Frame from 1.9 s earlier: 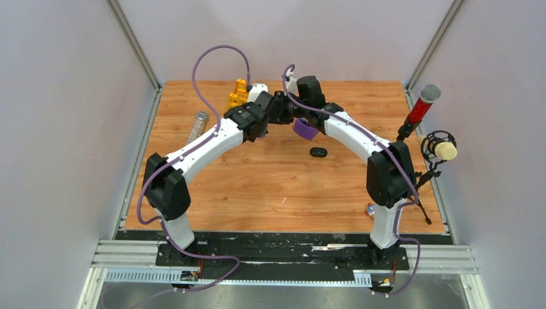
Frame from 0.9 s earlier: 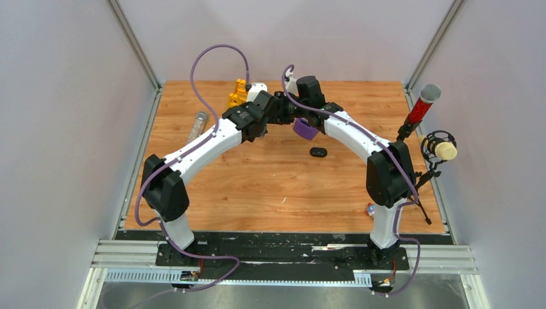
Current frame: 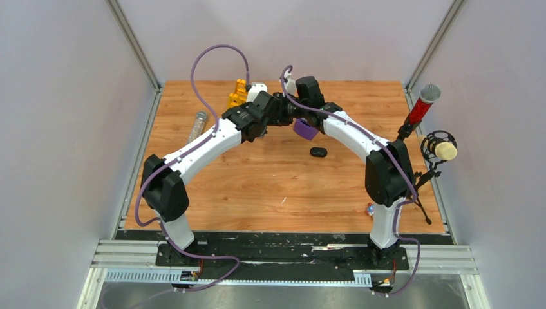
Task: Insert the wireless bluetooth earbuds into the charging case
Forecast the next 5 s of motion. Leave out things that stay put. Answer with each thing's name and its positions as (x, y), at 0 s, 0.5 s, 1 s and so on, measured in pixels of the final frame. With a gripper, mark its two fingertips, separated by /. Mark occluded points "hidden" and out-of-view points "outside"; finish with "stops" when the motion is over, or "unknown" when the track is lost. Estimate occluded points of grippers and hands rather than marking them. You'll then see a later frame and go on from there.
robot's left gripper: (252, 127)/(253, 127) (252, 126)/(253, 126) (251, 126)/(253, 126) (251, 126)/(252, 126) (251, 127)/(252, 127) (240, 119)/(241, 119) (183, 120)/(184, 120) (158, 136)/(159, 136) stops
robot's right gripper: (259, 122)/(263, 123) (258, 123)/(262, 124) (257, 122)/(261, 123) (256, 124)/(259, 125) (259, 124)/(262, 124) (283, 131)/(287, 130) (247, 135)/(252, 133) (223, 150)/(233, 140) (214, 146)/(226, 132) (208, 143)/(219, 130) (216, 142)/(226, 132)

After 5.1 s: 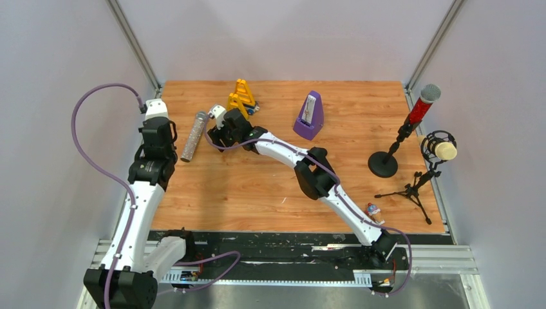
robot's left gripper: (155, 138)/(156, 137) (154, 136)/(155, 136) (154, 137)/(155, 137) (153, 137)/(154, 137) (152, 137)/(154, 137) (152, 137)/(153, 137) (158, 136)/(159, 136) (165, 133)/(166, 133) stops
robot's right gripper: (216, 144)/(225, 134) (218, 141)/(223, 137) (219, 144)/(223, 139) (217, 144)/(220, 139) (218, 145)/(220, 142) (219, 146)/(221, 144) (247, 146)/(249, 144) (280, 191)/(281, 188) (289, 197)/(289, 190) (296, 230)/(293, 222) (289, 221)/(287, 216)

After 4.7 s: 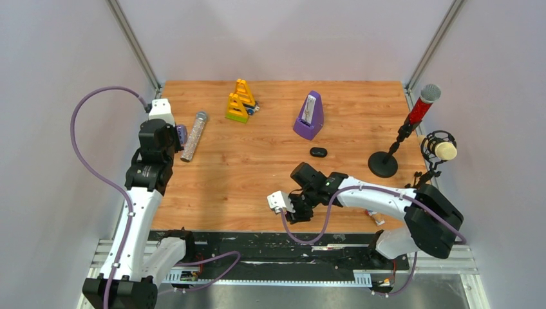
robot's right gripper: (290, 224)/(288, 217) (290, 221)/(288, 214) (287, 215)/(285, 207) (289, 194)/(288, 185) (288, 201)/(282, 186) (290, 203)/(282, 191) (289, 207)/(285, 195) (283, 204)/(282, 193) (282, 202)/(282, 198) (278, 198)/(278, 194) (290, 181)/(292, 178)

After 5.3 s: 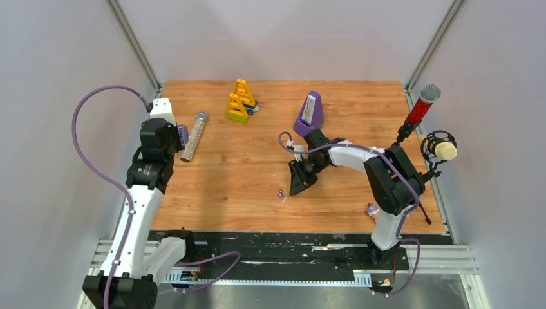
robot's right gripper: (291, 194)/(293, 193) (286, 197)/(289, 197) (283, 197)/(285, 198) (285, 193)/(288, 193) (284, 192)/(287, 192) (281, 194)/(284, 194) (276, 194)/(280, 195) (277, 187)/(281, 189) (285, 187)/(287, 187) (277, 206)/(278, 205) (277, 196)/(279, 194)

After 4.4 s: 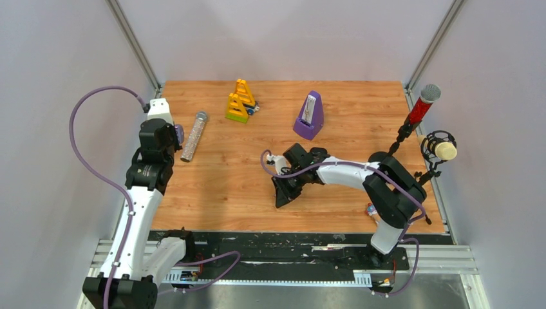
robot's right gripper: (277, 206)/(278, 205) (277, 197)/(279, 196) (280, 184)/(282, 182) (276, 178)/(279, 177) (275, 184)/(277, 183) (275, 185)/(277, 184) (274, 187)/(276, 186) (273, 188)/(276, 187) (272, 192)/(275, 192) (280, 196)/(283, 195) (276, 194)/(278, 195)

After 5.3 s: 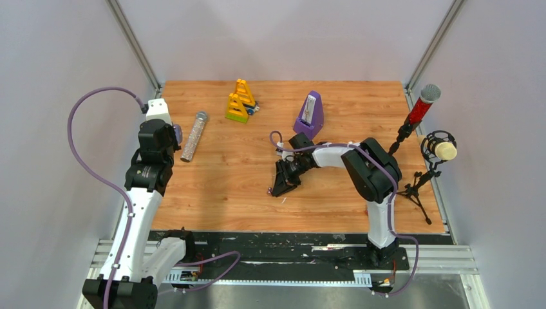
purple charging case: (177, 133) (177, 133) (177, 133) (177, 133) (177, 133) (187, 132) (200, 131) (213, 130) (220, 130) stops
purple earbud: (270, 191) (269, 192) (267, 192) (266, 192) (265, 192) (256, 172) (246, 146) (236, 119) (231, 128) hidden hidden
robot's left gripper: (164, 134)/(166, 134) (164, 134)/(165, 134) (164, 134)/(165, 134) (164, 134)/(165, 134) (164, 134)/(165, 134) (164, 135)/(166, 134) (181, 124)/(182, 123) (203, 128)/(204, 128) (216, 132)/(216, 132) stops
robot's right gripper: (273, 195)/(275, 195) (271, 193)/(274, 194) (269, 192)/(272, 193) (265, 187)/(268, 188) (264, 189)/(266, 189) (267, 185)/(267, 185) (261, 133)/(261, 132) (240, 103)/(241, 102) (234, 129)/(234, 128) (227, 128)/(228, 128) (222, 136)/(223, 135)

